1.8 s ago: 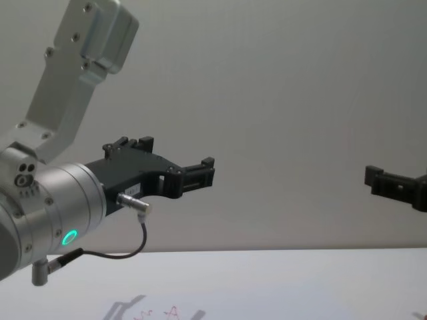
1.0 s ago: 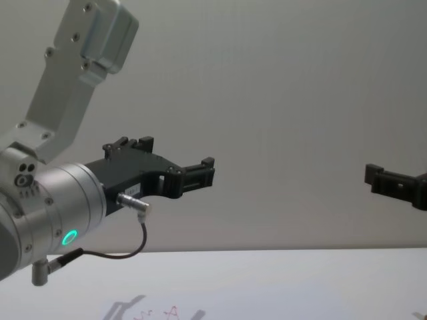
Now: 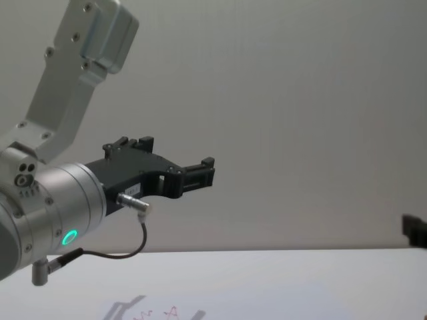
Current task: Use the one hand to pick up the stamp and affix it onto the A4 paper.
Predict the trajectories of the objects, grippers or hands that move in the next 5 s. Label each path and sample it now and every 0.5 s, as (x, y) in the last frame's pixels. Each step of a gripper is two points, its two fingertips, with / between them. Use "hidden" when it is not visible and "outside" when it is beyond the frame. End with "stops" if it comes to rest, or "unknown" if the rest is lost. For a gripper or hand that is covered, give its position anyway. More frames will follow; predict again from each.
wooden stamp: (426, 319) (426, 319) (426, 319) (426, 319) (426, 319) (426, 317) (410, 305) (371, 281) (351, 281) (350, 307) (334, 309)
robot's right gripper: (401, 229)/outside outside outside outside outside outside (412, 309)/(425, 304) (341, 255)/(353, 251) (335, 287)/(347, 282) (338, 317)/(349, 312) (317, 311)/(328, 307)

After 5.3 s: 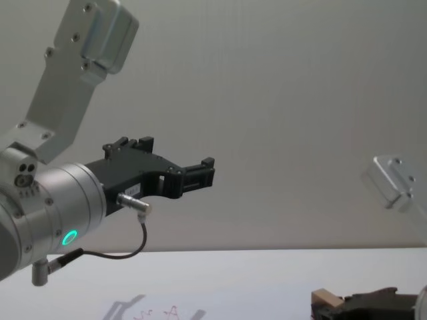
wooden stamp: (328, 309) (329, 315) (317, 270) (305, 225) (331, 167) (382, 191) (420, 243) hidden hidden (426, 316) (425, 319)
robot's right gripper: (313, 314)/(324, 309) outside outside/(323, 319) (289, 240)/(301, 237) (315, 157)/(327, 156) (365, 187)/(379, 188) (416, 257)/outside outside outside outside outside

